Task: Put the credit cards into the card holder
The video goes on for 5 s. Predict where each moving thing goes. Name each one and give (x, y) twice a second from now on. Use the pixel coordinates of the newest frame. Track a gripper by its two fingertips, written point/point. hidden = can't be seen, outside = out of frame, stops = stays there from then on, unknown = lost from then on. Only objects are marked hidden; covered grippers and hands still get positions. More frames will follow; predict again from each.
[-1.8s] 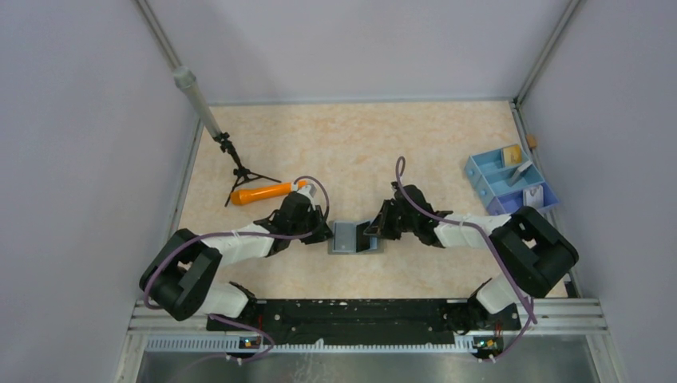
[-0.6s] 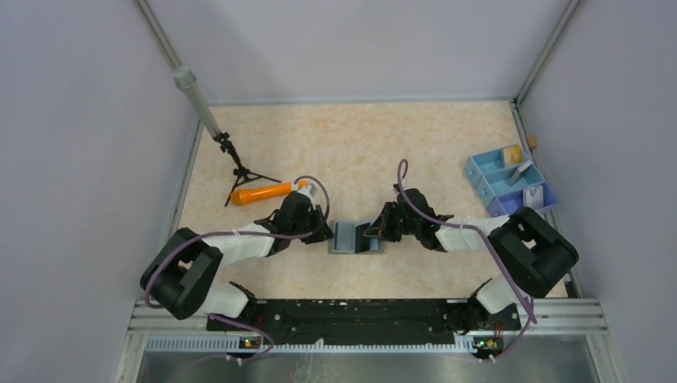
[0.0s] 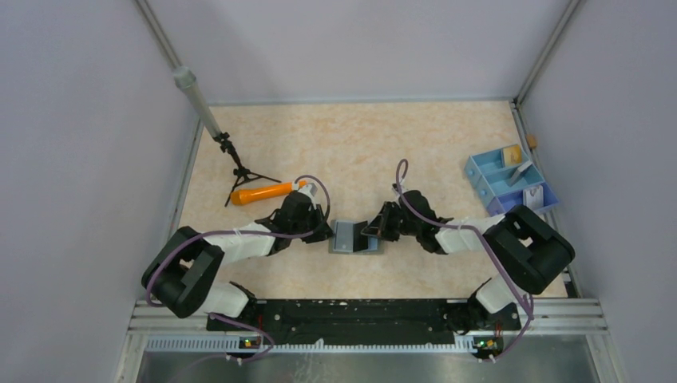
black credit card: (362, 236) (362, 236) (361, 236) (359, 236) (355, 237) (353, 238) stops
robot's left gripper: (330, 235)/(334, 234) (331, 235)/(333, 234) (331, 235)/(333, 234) (331, 235)/(332, 235) (331, 235)/(331, 235) (331, 235)/(331, 235) (331, 235)/(331, 235) (326, 235)/(333, 233) (288, 222)/(314, 214) (258, 185)/(288, 180) (253, 192)/(284, 189)
robot's right gripper: (363, 231)/(363, 231) (364, 231)/(364, 231) (364, 231)/(364, 231) (360, 232)/(360, 232) (353, 232)/(360, 234) (362, 235)/(370, 236) (348, 238)/(355, 239) (348, 234)/(360, 235) (408, 182)/(432, 186) (492, 166)/(517, 178) (518, 157)/(537, 171)

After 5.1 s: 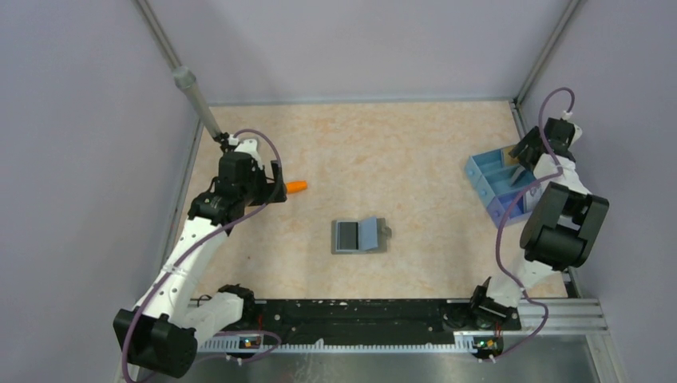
robot's right gripper: (516, 156)/(534, 170) (513, 154)/(527, 165) (517, 148)/(530, 159) (521, 153)/(533, 163) (515, 159)/(528, 170) (510, 159)/(522, 169) (514, 158)/(522, 165) (524, 157)/(527, 159) (519, 157)/(529, 166) (512, 161)/(522, 169) (512, 160)/(521, 168)

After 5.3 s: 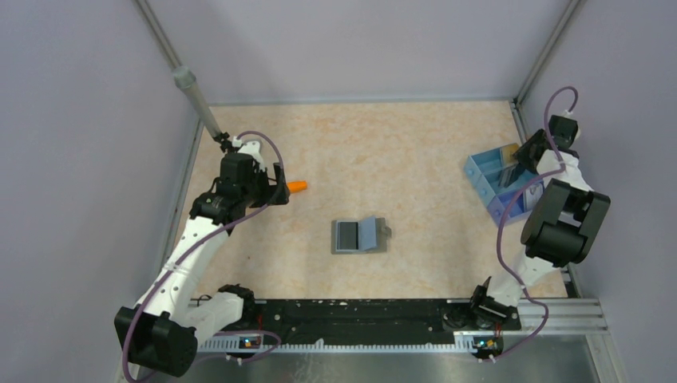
black credit card: (514, 173) (517, 172) hidden hidden (387, 202) (363, 232) (354, 241) (353, 241) (350, 236) (346, 231) (347, 231)
robot's left gripper: (257, 194)/(287, 192) (257, 194)/(287, 192) (258, 195)/(288, 192) (278, 197)/(305, 198) (325, 219)/(342, 223) (351, 240)/(356, 243) (354, 241)/(357, 242) (354, 243)/(354, 243) (351, 243)/(351, 243) (348, 231)/(348, 231) (351, 231)/(351, 231)
robot's right gripper: (516, 158)/(522, 163) (523, 161)/(524, 162) (542, 151)/(542, 151) (481, 141)/(481, 141) (376, 215)/(376, 215) (357, 230)/(357, 230) (356, 229)/(356, 229) (354, 225)/(354, 225) (366, 217)/(374, 216) (372, 219)/(381, 220) (366, 229)/(375, 230)

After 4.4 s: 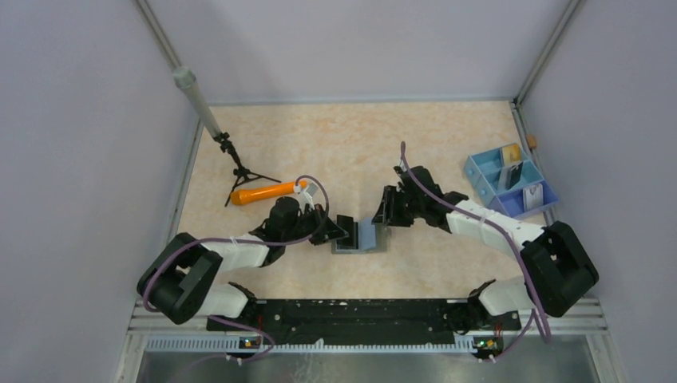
black credit card: (346, 231) (347, 231) (348, 232) (349, 234) (351, 235) (353, 236) (353, 237) (354, 238) stops
robot's left gripper: (348, 234)/(348, 234) (349, 231)/(349, 231) (353, 235)/(353, 235) (354, 238)/(354, 238) (356, 239)/(356, 239) (357, 239)/(357, 239) (359, 240)/(359, 240) (358, 241)/(358, 241) (362, 241)/(362, 241) (361, 240)/(365, 238) (353, 233)/(366, 231)
robot's right gripper: (373, 221)/(382, 222) (366, 225)/(374, 226) (371, 236)/(377, 237) (379, 239)/(379, 239) stops

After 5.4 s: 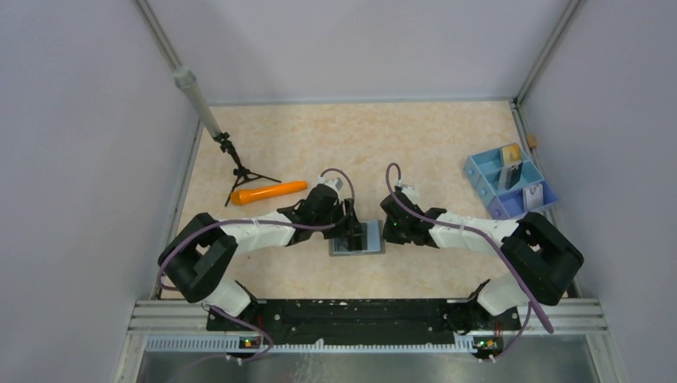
black credit card: (359, 237) (357, 237) (358, 237) (361, 236) (363, 236) (364, 236) (364, 236) (365, 236) (369, 236) stops
robot's left gripper: (346, 233)/(362, 231) (341, 234)/(359, 232) (347, 239)/(362, 237) (354, 239)/(368, 236) (360, 237)/(373, 234) (351, 237)/(367, 234) (353, 238)/(369, 235) (357, 239)/(372, 235) (362, 237)/(376, 233) (347, 227)/(367, 223) (331, 232)/(349, 228)

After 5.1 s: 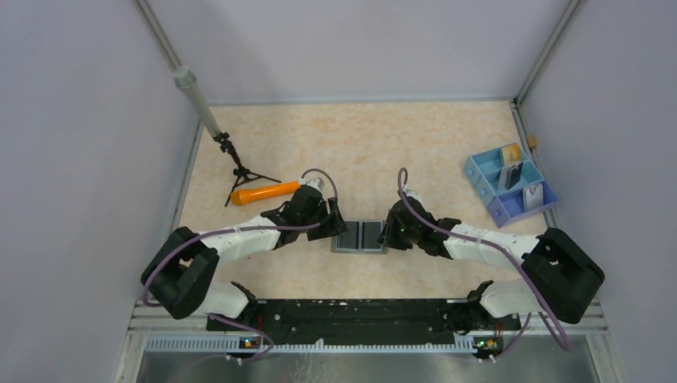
robot's left gripper: (331, 233)/(348, 229) (331, 238)/(345, 235) (335, 237)/(346, 235) (338, 236)/(348, 233) (337, 237)/(347, 234) (338, 236)/(346, 234) (338, 236)/(346, 234) (315, 225)/(337, 217) (265, 181)/(295, 176) (253, 189)/(284, 186) (252, 190)/(284, 187)
robot's right gripper: (378, 240)/(382, 241) (377, 240)/(379, 241) (370, 233)/(372, 233) (359, 230)/(360, 230) (357, 229)/(358, 229) (356, 229)/(358, 229) (358, 229)/(360, 229) (389, 222)/(397, 223) (460, 168)/(480, 176) (495, 163)/(506, 167) (503, 171)/(509, 173)

